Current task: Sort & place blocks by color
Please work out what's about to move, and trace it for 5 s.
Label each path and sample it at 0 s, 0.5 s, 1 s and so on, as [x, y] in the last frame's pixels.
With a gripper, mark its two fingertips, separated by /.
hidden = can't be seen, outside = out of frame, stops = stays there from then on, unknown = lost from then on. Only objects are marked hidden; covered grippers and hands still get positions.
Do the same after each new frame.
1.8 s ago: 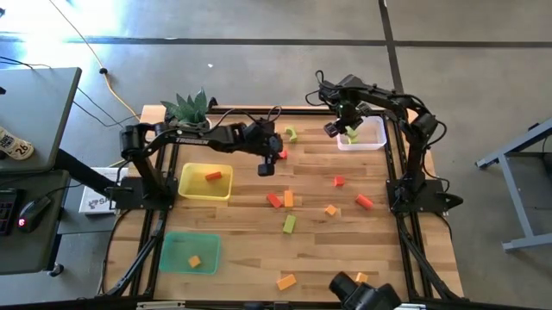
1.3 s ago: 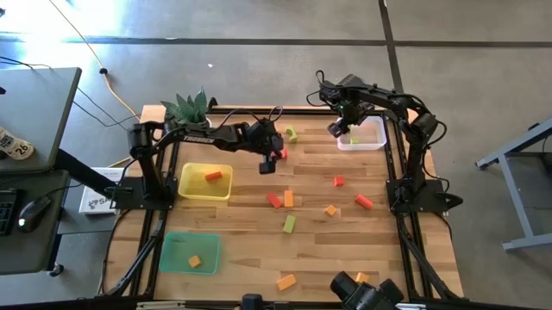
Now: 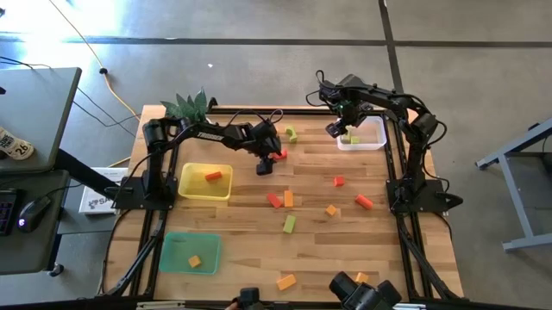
red notched block: [279, 154] [276, 154] [266, 149] hidden hidden hidden hidden hidden [192, 184] stops
robot's left gripper: [276, 151]/[276, 162] [275, 154]/[275, 159] [265, 145]/[265, 151] [232, 146]/[232, 151] [208, 159]/[208, 164] [196, 170]/[196, 179] [197, 172]/[197, 180] [202, 168]/[202, 176] [206, 165]/[207, 173] [210, 164]/[211, 172] [233, 157]/[231, 165]
robot's right gripper: [347, 135]/[356, 129] [345, 136]/[354, 130] [344, 138]/[353, 133] [322, 147]/[331, 143] [299, 163]/[309, 160] [288, 175]/[299, 173] [286, 185]/[297, 184] [283, 197]/[294, 195] [287, 207]/[295, 205] [285, 203]/[289, 201] [273, 180]/[276, 177]

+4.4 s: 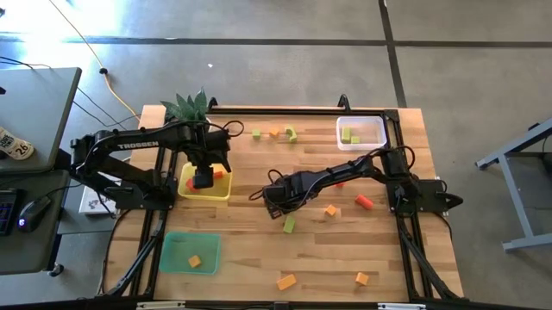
robot's left gripper: [209, 164]/[209, 173] [229, 158]/[227, 167] [246, 154]/[244, 164] [258, 148]/[258, 162] [266, 148]/[265, 163] [267, 141]/[268, 155] [268, 151]/[267, 157] [248, 174]/[248, 180] [202, 213]/[200, 219] [175, 238]/[172, 244] [178, 245]/[175, 253]
robot's right gripper: [287, 206]/[291, 204] [276, 184]/[279, 181] [273, 173]/[275, 169] [278, 169]/[279, 164] [280, 164]/[280, 159] [273, 161]/[274, 155] [274, 161]/[275, 154] [275, 160]/[276, 148] [277, 151]/[279, 138] [279, 142]/[282, 130] [283, 141]/[286, 129]

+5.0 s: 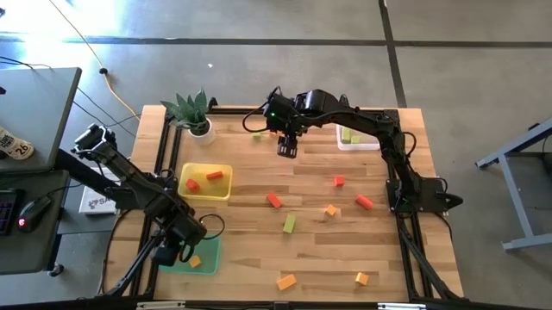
orange cube: [194, 261] [203, 262] [210, 263] stops
green arch block: hidden hidden [292, 134] [292, 134] [292, 134] [292, 134] [293, 135] [295, 136] hidden [352, 123] [359, 128]
robot's left gripper: [178, 245]/[175, 253] [179, 244]/[174, 255] [184, 239]/[181, 250] [204, 210]/[203, 221] [220, 151]/[227, 160] [227, 114]/[236, 120] [228, 106]/[237, 113] stops
robot's right gripper: [283, 141]/[286, 129] [286, 138]/[289, 126] [288, 117]/[293, 106] [291, 110]/[297, 103] [291, 121]/[298, 116] [289, 131]/[297, 127] [289, 136]/[295, 134] [294, 139]/[295, 138] [310, 125]/[310, 125] [350, 118]/[351, 117] [363, 128]/[366, 127]

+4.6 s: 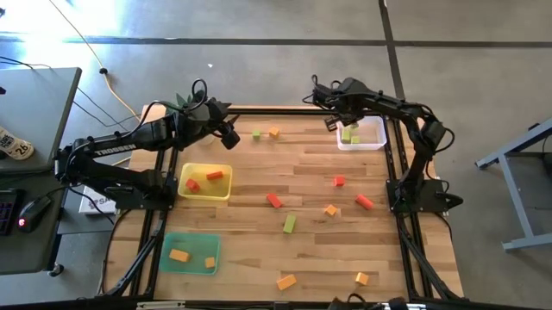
green arch block: [352, 123] [361, 129] [371, 134] stops
red rectangular block: [274, 200] [274, 200] [274, 200] [274, 200] [274, 200] [274, 200] [274, 200] [274, 200] [274, 201] [274, 202] [256, 187]
robot's left gripper: [232, 105]/[239, 114] [233, 106]/[240, 115] [252, 126]/[255, 137] [258, 130]/[261, 143] [269, 136]/[268, 151] [280, 165]/[274, 177] [280, 182]/[273, 193] [278, 196]/[270, 205] [277, 197]/[269, 205] [274, 200]/[271, 204] [259, 185]/[258, 190]
robot's right gripper: [354, 120]/[355, 119] [363, 127]/[366, 125] [363, 126]/[368, 123] [351, 114]/[356, 110] [341, 97]/[347, 93] [339, 97]/[345, 94] [339, 97]/[344, 94] [337, 99]/[343, 95] [334, 102]/[339, 98] stops

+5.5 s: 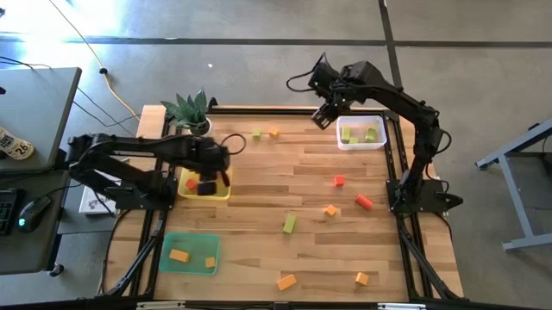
robot's left gripper: [215, 168]/[215, 173] [204, 176]/[205, 182] [205, 174]/[206, 183] [208, 173]/[208, 183] [210, 172]/[210, 183] [211, 173]/[212, 183] [212, 174]/[212, 185] [215, 173]/[215, 184] [226, 171]/[226, 182] [239, 163]/[240, 174] [248, 143]/[251, 155]
robot's right gripper: [329, 115]/[334, 110] [317, 136]/[322, 132] [310, 166]/[315, 161] [301, 184]/[311, 180] [287, 208]/[298, 206] [284, 220]/[295, 220] [285, 225]/[295, 225] [288, 224]/[293, 224] [293, 204]/[298, 202] [290, 160]/[294, 157] [306, 116]/[309, 113]

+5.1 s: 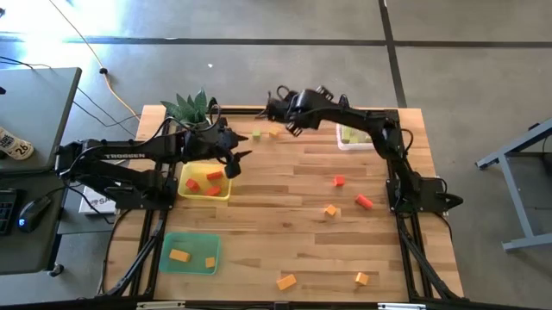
robot's left gripper: [249, 140]/[252, 151] [245, 129]/[249, 139] [248, 117]/[253, 127] [258, 121]/[262, 131] [257, 114]/[262, 124] [262, 105]/[267, 114] [276, 107]/[282, 114] [275, 121]/[282, 127] [272, 128]/[279, 133] [269, 132]/[276, 137] [269, 134]/[274, 138]
robot's right gripper: [310, 110]/[313, 107] [343, 107]/[347, 103] [349, 125]/[354, 122] [353, 130]/[360, 126] [349, 126]/[357, 121] [343, 112]/[351, 107] stops

